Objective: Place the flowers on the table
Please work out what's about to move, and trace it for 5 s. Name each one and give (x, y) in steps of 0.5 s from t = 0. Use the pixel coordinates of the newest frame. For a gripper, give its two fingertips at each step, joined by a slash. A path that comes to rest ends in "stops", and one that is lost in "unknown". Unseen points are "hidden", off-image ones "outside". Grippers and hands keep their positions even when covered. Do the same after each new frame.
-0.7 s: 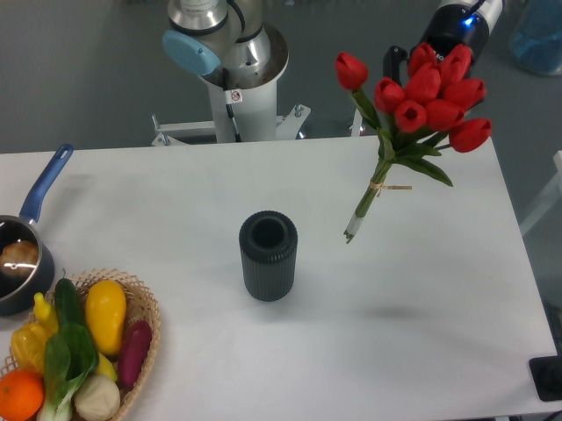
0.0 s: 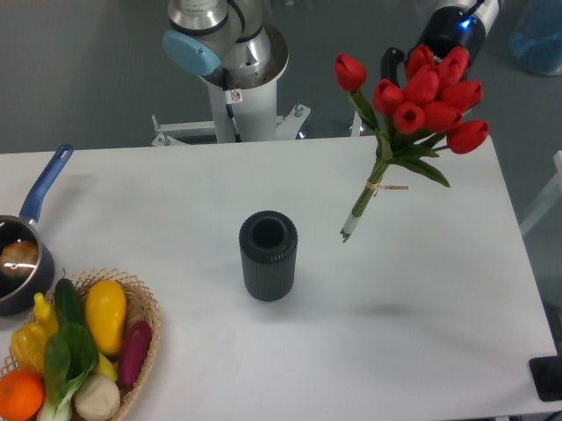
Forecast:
red tulip bouquet: (415, 120) (414, 122) (412, 125) (411, 127) (420, 137) (417, 147) (410, 161) (403, 182) (395, 204) (388, 209) (382, 210)
gripper: (408, 146)/(388, 134) (407, 146)/(386, 134) (402, 146)/(381, 134) (413, 147)/(393, 137) (425, 153)/(405, 144) (417, 149)/(398, 142) (417, 160)/(398, 153) (415, 185)/(396, 179) (405, 186)/(387, 182) (394, 198)/(377, 193) (395, 190)/(379, 186)

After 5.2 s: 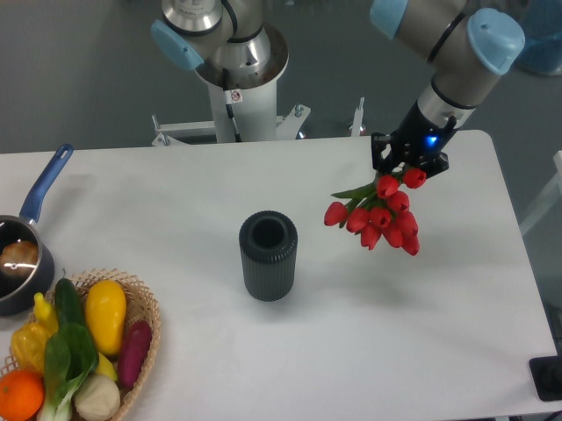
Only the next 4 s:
red tulip bouquet: (379, 210) (370, 214) (362, 219) (356, 222) (352, 224) (351, 235) (351, 244) stops
gripper: (392, 190)/(376, 185) (383, 196)/(365, 190) (376, 200)/(359, 194) (371, 200)/(355, 194) (369, 203)/(353, 197) (368, 202)/(350, 196) (369, 203)/(348, 195) (399, 199)/(355, 184) (448, 180)/(394, 167)

